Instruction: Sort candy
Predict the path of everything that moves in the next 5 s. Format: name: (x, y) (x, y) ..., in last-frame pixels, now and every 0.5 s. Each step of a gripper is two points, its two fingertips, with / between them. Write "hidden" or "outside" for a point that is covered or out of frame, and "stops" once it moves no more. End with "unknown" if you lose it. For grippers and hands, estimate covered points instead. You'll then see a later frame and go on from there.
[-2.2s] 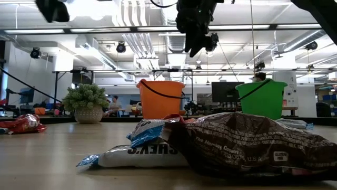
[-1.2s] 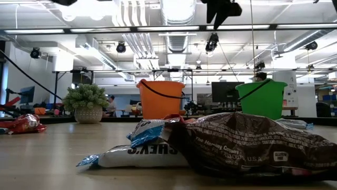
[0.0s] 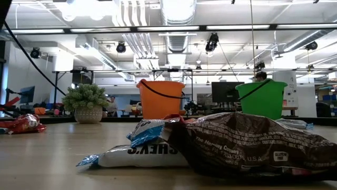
robot's left gripper: outside (148, 16)/outside outside outside outside outside outside outside outside outside outside
robot's right gripper: outside outside outside outside outside outside/(220, 11) outside/(226, 35) (247, 6)/(234, 50) outside/(215, 37) (258, 33)/(230, 77) (274, 37)/(238, 81)

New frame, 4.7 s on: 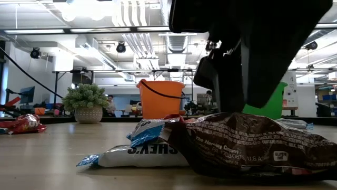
large brown PayDay candy bar: (255, 146) (256, 146) (258, 145) (261, 141) (219, 75) (206, 15) (236, 13) (246, 2) hidden hidden hidden
robot's right gripper: (258, 48)/(231, 86) (291, 31)/(246, 81) (289, 100)/(243, 134) (303, 90)/(297, 96) (235, 34)/(233, 37) outside outside outside outside outside outside

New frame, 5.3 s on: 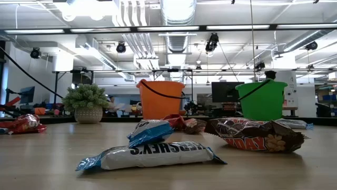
robot's right gripper: outside outside outside outside outside outside outside outside/(288, 1) (250, 20)/(257, 25) (207, 37)/(217, 46) (189, 50)/(199, 60)

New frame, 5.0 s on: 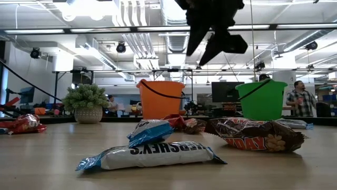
brown and orange candy bar: (194, 126) (194, 126) (193, 126) (201, 104) (212, 77) (223, 50) hidden hidden hidden hidden hidden
robot's right gripper: (189, 50)/(199, 60) (186, 93)/(198, 98) (183, 111)/(197, 115) (186, 124)/(196, 127) (191, 102)/(192, 103) (222, 36)/(224, 37) outside outside outside outside outside

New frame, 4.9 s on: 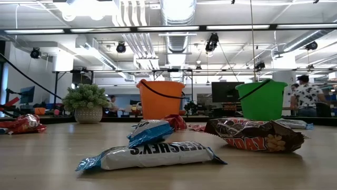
robot's left gripper: outside outside outside outside outside outside outside outside (128, 31)/(100, 16) (144, 61)/(118, 53) (167, 68)/(139, 63)
robot's right gripper: outside outside outside outside (316, 15)/(314, 24) (317, 15)/(313, 24) (317, 15)/(313, 24) (336, 22)/(334, 27) outside outside (335, 17)/(336, 22)

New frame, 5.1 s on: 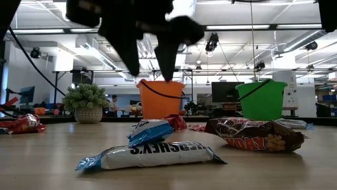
white and blue Hershey's bar: (151, 132) (151, 132) (151, 132) (152, 131) (148, 130) (131, 86) (136, 54) (147, 29) (149, 36) (152, 43) (154, 48)
robot's left gripper: (167, 80)/(138, 76) (161, 104)/(127, 98) (166, 113)/(130, 109) (161, 136)/(128, 133) (142, 133)/(141, 133) (117, 90)/(117, 90) (134, 58)/(134, 58) (142, 33)/(142, 33) (144, 41)/(144, 41) (143, 46)/(143, 46) (152, 51)/(152, 51)
robot's right gripper: (335, 17)/outside outside outside outside outside outside (336, 16)/outside (317, 22)/(328, 24) (302, 31)/(311, 33) (262, 43)/(270, 44) (260, 36)/(266, 36)

